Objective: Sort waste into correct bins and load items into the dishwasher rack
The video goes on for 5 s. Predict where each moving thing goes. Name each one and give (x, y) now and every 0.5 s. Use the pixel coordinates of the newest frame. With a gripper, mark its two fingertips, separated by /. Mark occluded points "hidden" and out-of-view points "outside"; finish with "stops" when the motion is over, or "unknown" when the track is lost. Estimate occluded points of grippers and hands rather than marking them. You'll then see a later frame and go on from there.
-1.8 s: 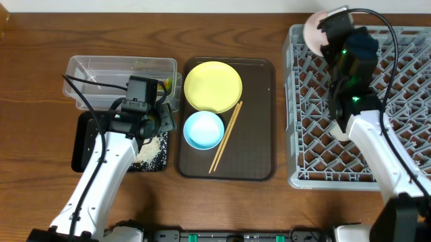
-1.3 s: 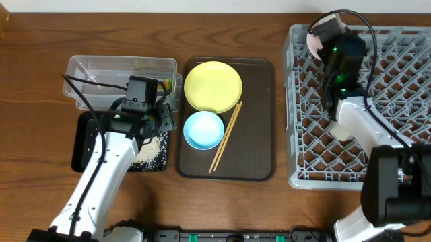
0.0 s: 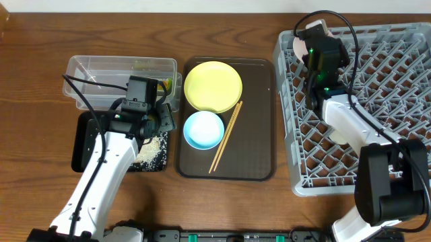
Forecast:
pink bowl: (310, 46) (310, 46) (311, 45) (305, 58) (299, 71) (299, 73) (299, 73) (299, 73) (299, 73) hidden hidden
light blue bowl: (203, 130) (203, 130) (203, 130) (203, 130) (203, 130) (203, 130) (204, 130) (209, 130) (212, 134) (248, 90) (314, 49)
robot's left gripper: (150, 122)/(171, 117) (150, 122)/(171, 117) (150, 122)/(171, 117) (150, 122)/(171, 117) (150, 122)/(171, 117) (147, 130)/(168, 125) (128, 134)/(148, 125) stops
robot's right gripper: (332, 41)/(332, 41) (333, 40)/(333, 40) (336, 37)/(336, 37) (328, 46)/(328, 46) (301, 80)/(318, 74) (250, 87)/(264, 79) (222, 122)/(229, 118) (224, 127)/(227, 126) (226, 127)/(226, 127) (261, 82)/(261, 82) (359, 22)/(359, 22)

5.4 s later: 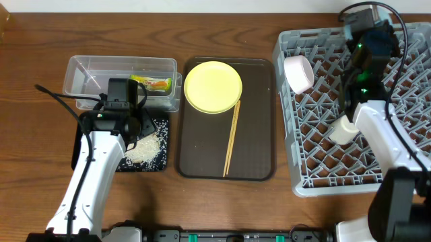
light blue bowl: (367, 27) (356, 42) (348, 47) (340, 56) (333, 66) stops
wooden chopstick: (233, 138) (233, 138) (233, 138) (233, 138) (233, 138) (233, 138) (233, 138) (235, 138) (237, 139) (247, 135) (272, 116)
robot's right gripper: (389, 22)/(389, 22) (372, 40)/(372, 40) (359, 54)/(359, 54) (325, 68)/(342, 65) (254, 100)/(263, 95) (233, 130)/(241, 128) (236, 133)/(244, 132) (232, 133)/(240, 132) (234, 135)/(242, 134) (244, 136)/(244, 136) (271, 108)/(271, 108)

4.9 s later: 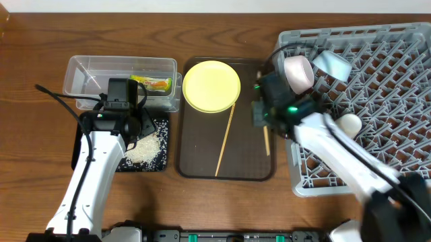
wooden chopstick: (264, 114) (303, 121) hidden hidden hidden hidden hidden hidden hidden hidden hidden
wooden chopstick: (225, 140) (225, 140) (225, 140) (225, 140) (225, 139) (225, 139) (225, 139) (225, 139) (240, 139) (274, 118) (294, 118)
white cup: (345, 129) hidden hidden hidden (338, 128) hidden (336, 128) (336, 128) (336, 128) hidden (336, 128)
robot's right gripper: (264, 110)/(264, 110) (303, 117)/(303, 117) (300, 126)/(300, 126) (296, 125)/(303, 124) (290, 114)/(297, 114) (283, 100)/(291, 100) (239, 110)/(251, 106) (224, 135)/(235, 132) (238, 132)/(238, 132) (273, 101)/(273, 101) (301, 109)/(301, 109)

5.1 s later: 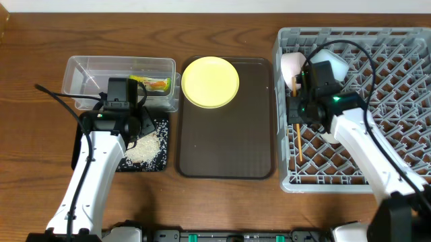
pink bowl: (296, 71) (296, 71) (296, 71) (297, 71) (301, 70) (305, 69) stops
light blue bowl: (330, 65) (330, 65) (330, 65) (331, 65) (336, 64) (339, 64) stops
yellow plate: (210, 82) (210, 82) (210, 82) (210, 82) (210, 82) (210, 82) (210, 82) (210, 82) (221, 83) (235, 84) (262, 84)
wooden chopstick: (297, 119) (292, 126) (288, 131) (289, 131) (293, 130) stops
white cup: (336, 128) (336, 128) (336, 128) (336, 128) hidden hidden hidden (345, 128) stops
robot's right gripper: (296, 111)/(296, 111) (288, 106)/(295, 106) (277, 96)/(277, 96) (278, 96)/(278, 96) (285, 91)/(285, 91) (289, 90)/(289, 90) (248, 77)/(260, 75) (235, 88)/(246, 86) (237, 94)/(244, 93) (247, 98)/(247, 98) (294, 75)/(294, 75)

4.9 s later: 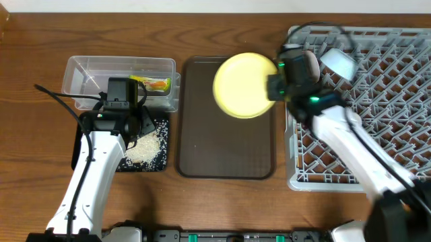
yellow plate: (246, 85) (315, 81) (338, 98) (326, 112) (330, 121) stops
robot's left gripper: (128, 131)/(148, 121) (128, 131)/(148, 121) (128, 131)/(148, 121) (128, 131)/(148, 121) (135, 128)/(156, 122) (144, 137)/(163, 134) (128, 149)/(160, 145) stops
robot's right gripper: (280, 76)/(280, 76) (353, 68)/(353, 68) (376, 82)/(376, 82) (343, 88)/(357, 84) (327, 86)/(354, 86) (319, 103)/(344, 105) (317, 128)/(352, 129) (315, 135)/(350, 137) (316, 139)/(351, 141) (311, 130)/(348, 125) (312, 135)/(350, 131)

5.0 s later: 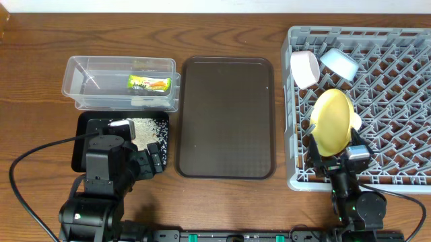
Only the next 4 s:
robot's left gripper: (128, 149)/(160, 145) (128, 149)/(160, 145) (128, 149)/(160, 145) (128, 149)/(160, 145) (127, 141)/(159, 139) (122, 133)/(155, 133) (126, 137)/(158, 138) stops

